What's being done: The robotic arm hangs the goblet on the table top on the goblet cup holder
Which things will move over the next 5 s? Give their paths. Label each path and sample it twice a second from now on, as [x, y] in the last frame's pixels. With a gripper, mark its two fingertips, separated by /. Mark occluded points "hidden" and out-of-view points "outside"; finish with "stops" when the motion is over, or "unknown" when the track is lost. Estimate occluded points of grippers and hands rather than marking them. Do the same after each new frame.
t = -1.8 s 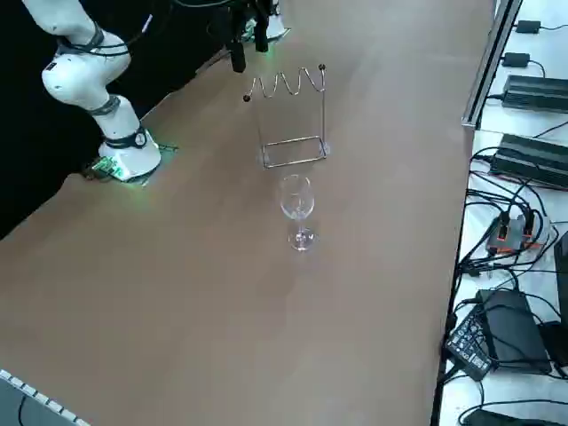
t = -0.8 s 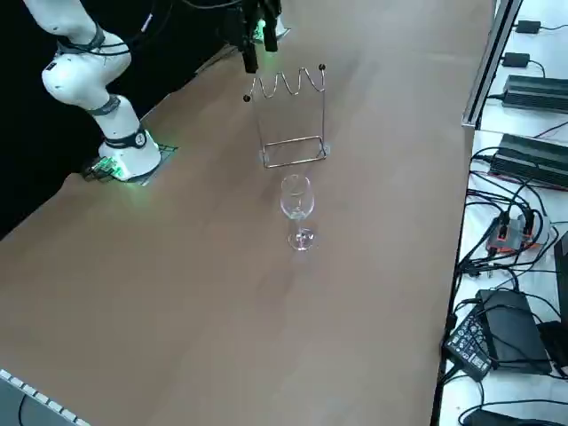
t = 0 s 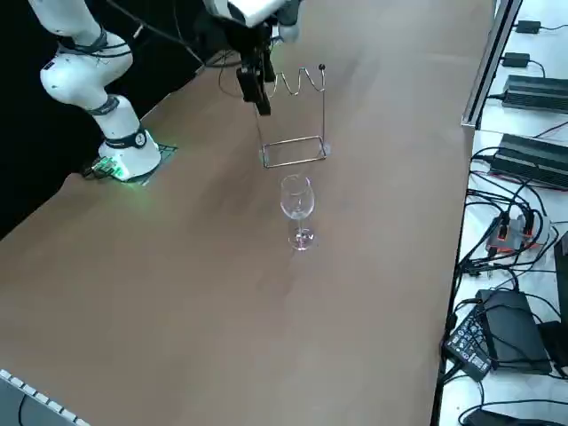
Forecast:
black two-finger gripper: [264, 114]/[270, 82] [268, 165]/[261, 131] [272, 208]/[256, 174] [279, 223]/[259, 195] [286, 238]/[263, 216] [293, 243]/[269, 225] [301, 238]/[279, 223] [307, 234]/[287, 222] [311, 231]/[294, 220] [311, 228]/[297, 222] [311, 225]/[300, 221]

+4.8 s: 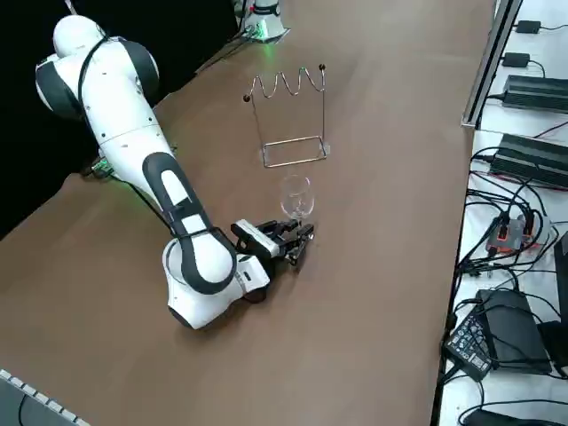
clear glass goblet: [298, 211] [306, 207] [313, 203] [323, 191] [342, 155] [348, 138] [349, 124] [339, 118] [329, 113] [322, 109] [315, 105]
black two-finger gripper: [310, 227]/[298, 223] [313, 223]/[302, 218] [316, 218]/[307, 214] [317, 203]/[309, 198] [309, 157]/[307, 150] [317, 128]/[319, 122] [319, 103]/[324, 99] [312, 90]/[320, 87] [307, 85]/[315, 83] [302, 82]/[310, 80] [297, 79]/[305, 76]

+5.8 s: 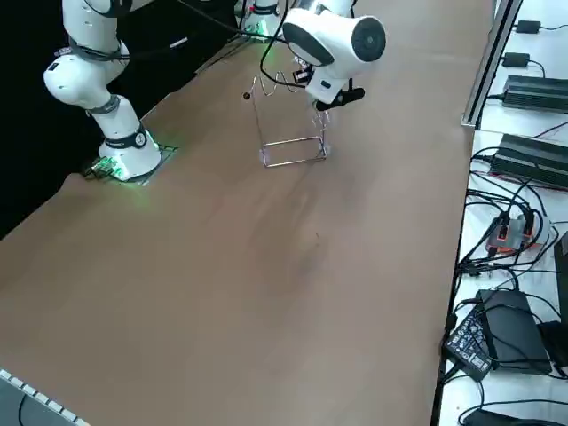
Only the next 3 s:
clear glass goblet: [317, 106] [315, 106] [314, 106] [311, 106] [310, 108] [309, 111] [308, 115]
black two-finger gripper: [301, 78]/[309, 75] [300, 80]/[308, 77] [300, 81]/[308, 78] [298, 80]/[309, 77] [294, 78]/[308, 69] [289, 75]/[305, 60] [284, 72]/[302, 51]

